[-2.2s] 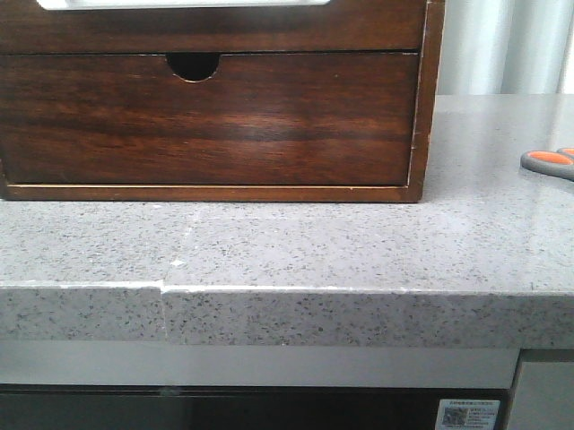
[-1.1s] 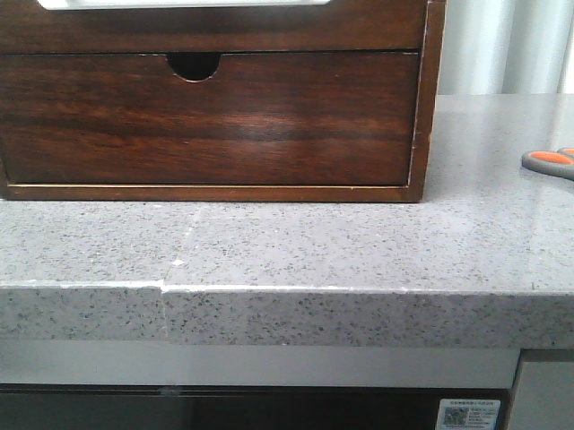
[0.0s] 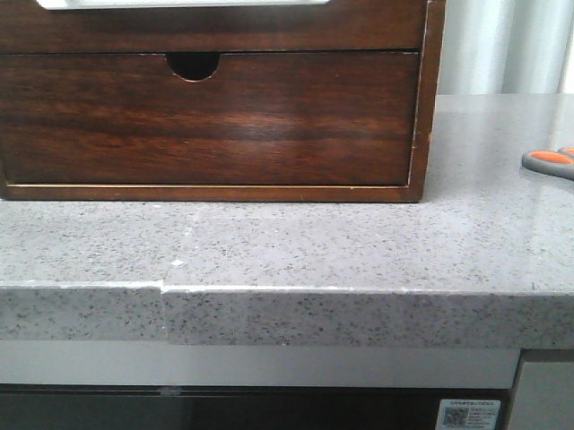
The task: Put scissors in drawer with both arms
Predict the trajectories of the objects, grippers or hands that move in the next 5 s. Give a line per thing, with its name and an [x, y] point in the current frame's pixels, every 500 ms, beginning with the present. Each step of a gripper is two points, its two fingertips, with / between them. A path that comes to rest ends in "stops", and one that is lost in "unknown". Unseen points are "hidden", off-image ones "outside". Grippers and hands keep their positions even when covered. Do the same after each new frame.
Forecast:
dark wooden drawer with white handle: [210, 25] [210, 25] [210, 25] [211, 26] [213, 28] [228, 35] [234, 39] stops
left gripper: outside outside [57, 15]/[39, 4] [70, 12]/[56, 2] [82, 8]/[72, 1] [20, 9]/[13, 2] outside outside outside outside outside

